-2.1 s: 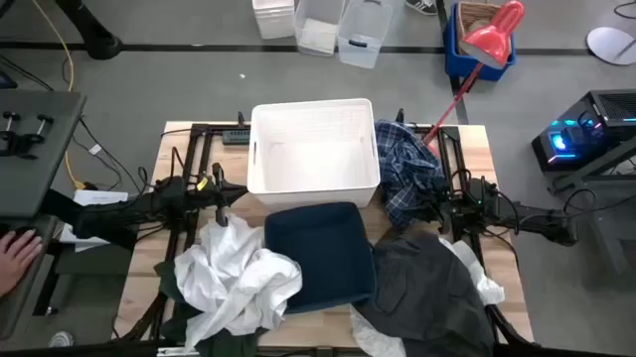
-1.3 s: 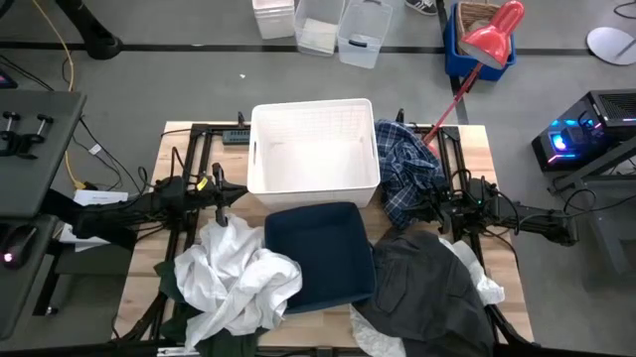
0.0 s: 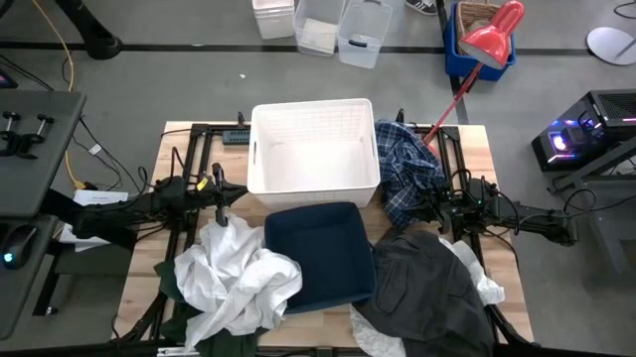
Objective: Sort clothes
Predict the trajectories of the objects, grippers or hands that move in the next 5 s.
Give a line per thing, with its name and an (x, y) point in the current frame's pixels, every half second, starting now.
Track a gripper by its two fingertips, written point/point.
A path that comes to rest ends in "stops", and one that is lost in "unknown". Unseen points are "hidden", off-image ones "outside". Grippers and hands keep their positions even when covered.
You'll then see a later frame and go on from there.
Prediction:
dark gray garment: (425, 294) (425, 294) (425, 294) (425, 294) (425, 294) (425, 294) (425, 294) (427, 294) (418, 282) (374, 232) (329, 181)
right gripper: (405, 208)/(405, 212) (405, 208)/(405, 212) (405, 195)/(405, 199) (404, 185)/(405, 193) (400, 214)/(405, 231) (385, 253)/(403, 282) (390, 268)/(409, 292) (403, 282)/(408, 288) (392, 254)/(396, 259) (357, 194)/(360, 199) (322, 134)/(323, 140)

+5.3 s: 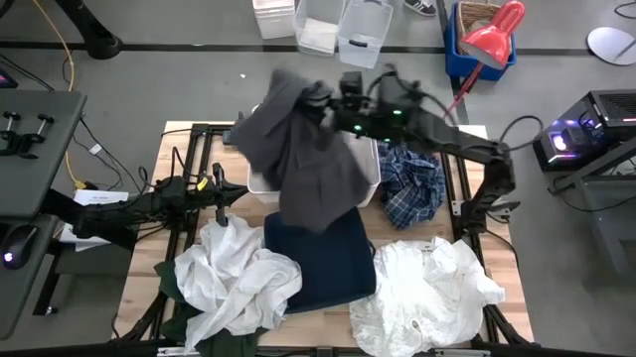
dark gray garment: (302, 151) (309, 147) (315, 143) (315, 145) (313, 147) (313, 147) (312, 147) (314, 148) stops
blue plaid shirt: (408, 174) (408, 174) (408, 174) (408, 174) (408, 174) (408, 174) (408, 176) (409, 179) (413, 171) (414, 144) (402, 114)
right gripper: (301, 98)/(301, 104) (311, 100)/(311, 110) (322, 102)/(320, 115) (346, 114)/(346, 140) (393, 138)/(391, 167) (399, 154)/(398, 184) (397, 162)/(397, 182) (397, 169)/(397, 180) (405, 159)/(404, 165) (423, 121)/(422, 127) (431, 80)/(429, 86)

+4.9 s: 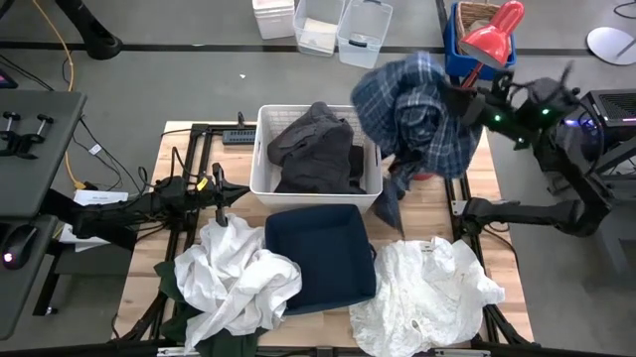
blue plaid shirt: (414, 122) (353, 83) (328, 80) (313, 116) (319, 150) (323, 159) (323, 163) stops
right gripper: (437, 91)/(435, 97) (405, 36)/(402, 43) (364, 40)/(363, 47) (322, 77)/(322, 83) (326, 137)/(327, 142) (332, 160)/(333, 165) (323, 172)/(325, 177) (318, 182)/(320, 188) (308, 159)/(311, 179) (338, 139)/(336, 165) (374, 155)/(373, 185)

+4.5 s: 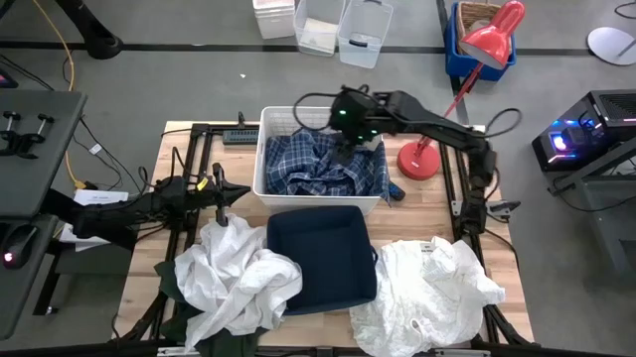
right gripper: (338, 139)/(336, 165) (374, 155)/(373, 185) (393, 175)/(391, 204) (388, 193)/(385, 211) (387, 185)/(386, 192) (381, 160)/(380, 165) (340, 151)/(340, 158) (339, 144)/(340, 158) (337, 138)/(340, 159) (349, 147)/(351, 169) (364, 159)/(362, 180)

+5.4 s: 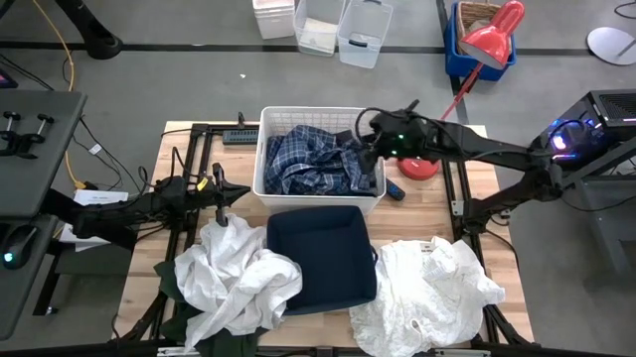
crinkled white garment: (421, 296) (421, 296) (421, 296) (421, 296) (422, 295) (414, 280) (365, 214) (335, 239) (319, 262) (314, 266) (321, 261)
right gripper: (354, 147)/(353, 171) (357, 162)/(356, 197) (393, 215)/(403, 254) (405, 264)/(427, 288) (404, 278)/(418, 294) (407, 270)/(411, 275) (397, 215)/(398, 221) (363, 216)/(364, 222) (336, 229)/(338, 237) (327, 235)/(331, 250) (357, 217)/(363, 245)

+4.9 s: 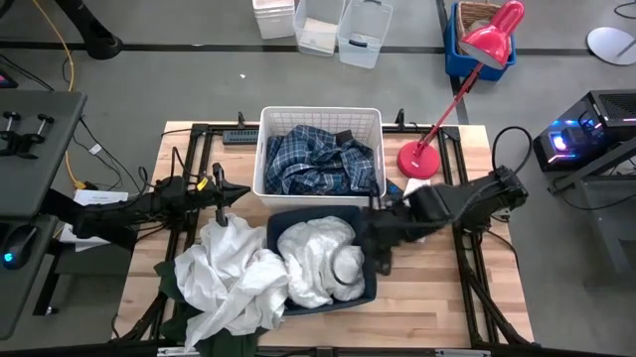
small white cloth: (404, 214) (404, 214) (401, 215) (396, 224) (352, 228) (338, 240) (324, 252) stops
right gripper: (348, 219)/(354, 248) (392, 208)/(397, 234) (397, 218)/(399, 224) (392, 230)/(394, 235) (364, 233)/(365, 237) (332, 243)/(332, 257) (300, 254)/(300, 277) (283, 252)/(286, 281) (266, 251)/(272, 285) (265, 270)/(267, 277) (266, 227)/(267, 233)

